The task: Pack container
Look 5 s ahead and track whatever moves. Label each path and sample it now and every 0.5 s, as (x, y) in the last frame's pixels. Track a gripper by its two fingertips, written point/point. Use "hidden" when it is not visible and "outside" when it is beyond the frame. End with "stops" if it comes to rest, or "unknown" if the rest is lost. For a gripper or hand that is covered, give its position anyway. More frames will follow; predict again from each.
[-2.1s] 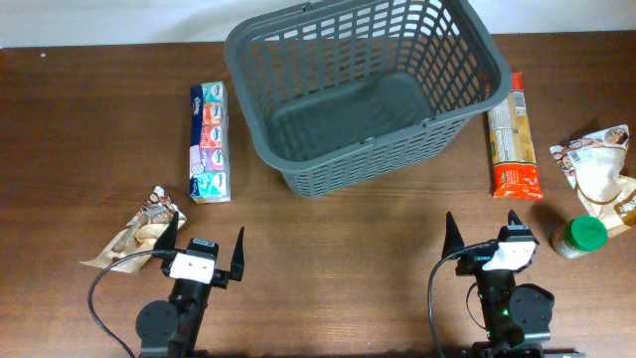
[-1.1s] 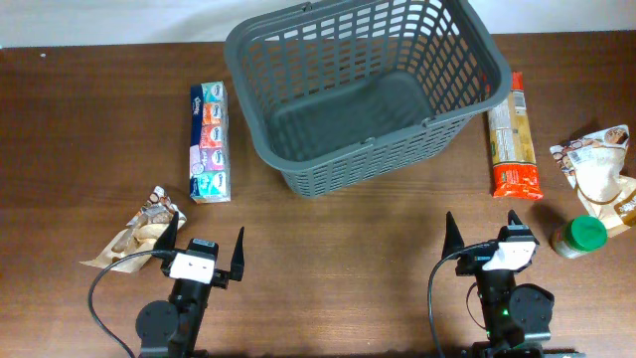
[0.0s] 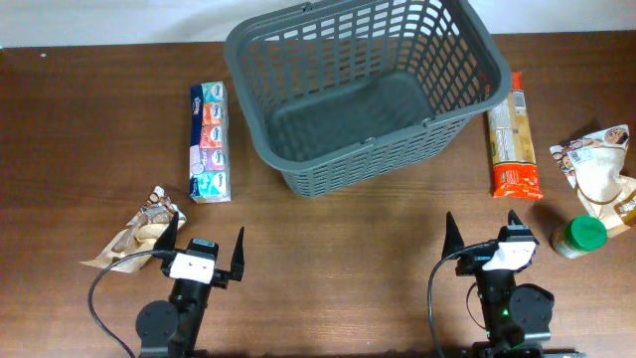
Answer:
robot's left gripper: (186, 214)/(240, 227) (215, 217)/(263, 241) (268, 246)/(293, 291) (216, 241)/(266, 303) (194, 252)/(253, 329) (117, 221)/(194, 245) (150, 193)/(211, 205) (243, 196)/(295, 204) (320, 234)/(378, 258) (338, 240)/(393, 263) (341, 242)/(394, 266)
robot's right gripper: (454, 215)/(507, 213) (452, 214)/(503, 213) (415, 235)/(441, 224) (439, 254)/(469, 215) (416, 272)/(424, 220) (466, 208)/(513, 201) (506, 185)/(577, 186) (480, 139)/(545, 143) (480, 122)/(546, 122) (475, 83)/(540, 83) (457, 67)/(516, 66)

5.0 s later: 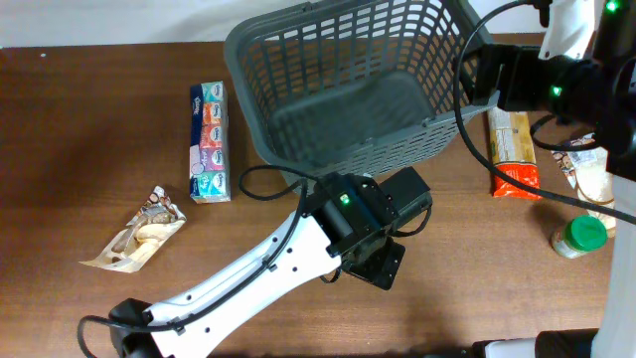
grey plastic basket: (365, 93) (365, 93) (365, 93) (365, 93) (365, 93) (365, 93) (368, 92) (373, 88) (379, 86) stops
robot's left gripper: (341, 242)/(394, 266) (373, 230)/(373, 230) (391, 193)/(391, 193) (393, 197)/(393, 197) (388, 195)/(388, 195) (382, 195)/(382, 195) (357, 179)/(357, 179) (342, 163)/(342, 163) (330, 154)/(330, 154) (314, 148)/(314, 148) (304, 141)/(304, 141)
robot's right gripper: (457, 68)/(517, 67) (492, 56)/(492, 56) (508, 45)/(508, 45) (478, 58)/(478, 58) (470, 85)/(470, 85) (469, 96)/(469, 96) (470, 107)/(470, 107) (471, 112)/(471, 112) (471, 120)/(472, 120) (467, 121)/(467, 121) (478, 76)/(478, 76)

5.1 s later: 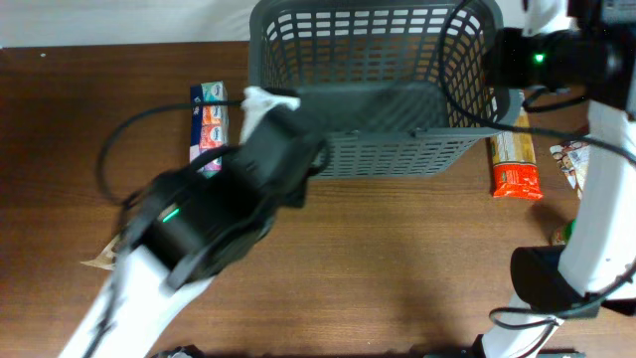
grey plastic basket: (381, 85) (381, 85) (381, 85) (381, 85) (381, 85) (381, 85) (380, 85) (371, 85) (359, 85) stops
robot's left gripper: (292, 143)/(292, 143) (227, 177)/(227, 177) (220, 188)/(220, 188) (231, 198)/(231, 198) stops
robot's right gripper: (488, 64)/(488, 64) (612, 39)/(612, 39) (575, 24)/(575, 24) (535, 28)/(535, 28) (528, 30)/(528, 30) (513, 57)/(513, 57) (507, 51)/(507, 51) (497, 49)/(497, 49) (480, 50)/(480, 50) (479, 54)/(479, 54) (478, 56)/(478, 56)

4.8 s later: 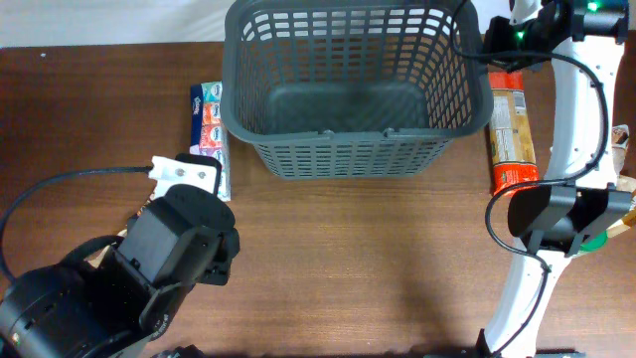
robot's left gripper: (231, 199)/(231, 199) (231, 199)/(231, 199) (231, 199)/(231, 199) (222, 194)/(222, 194) (123, 174)/(123, 174) (50, 169)/(56, 166) (80, 151)/(97, 144) (71, 150)/(130, 124) stops
robot's right gripper: (479, 56)/(479, 56) (477, 55)/(477, 55) (484, 53)/(484, 53) (544, 46)/(544, 46) (575, 39)/(575, 39) (562, 153)/(562, 153) (566, 203)/(578, 209) (550, 201)/(618, 231) (604, 187)/outside (572, 157)/(630, 191) (585, 149)/outside

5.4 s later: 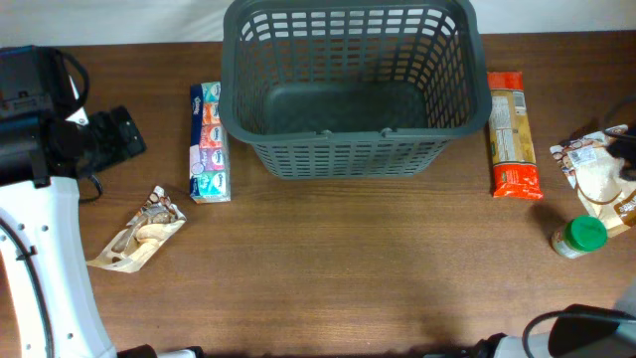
robot's right gripper: (634, 165)/outside (599, 207)/outside (584, 207)/(618, 249) (569, 212)/(603, 252) (563, 207)/(600, 244) (561, 212)/(598, 249) (554, 217)/(591, 253) (554, 216)/(591, 251) (549, 220)/(586, 254) (552, 223)/(583, 251) (556, 226)/(579, 247)

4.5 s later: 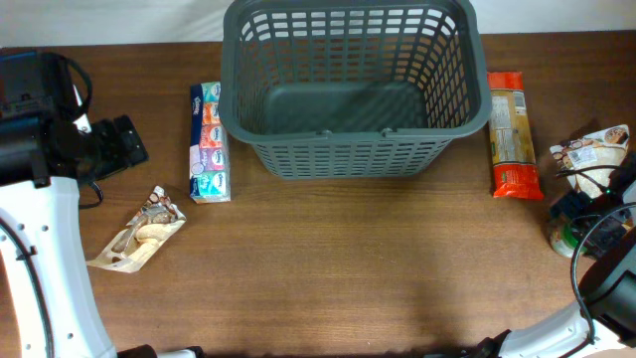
green-lidded jar: (575, 237) (570, 236) (575, 233) hidden hidden hidden (412, 68) (404, 85) (400, 104) (399, 114) (399, 120)
robot's right gripper: (552, 223)/(583, 251) (556, 226)/(579, 247) (563, 221)/(587, 243) outside outside (386, 20)/(417, 26) (393, 57)/(424, 62) (388, 84)/(416, 87) (387, 99)/(415, 103) (387, 109)/(414, 112) (388, 116)/(415, 119)

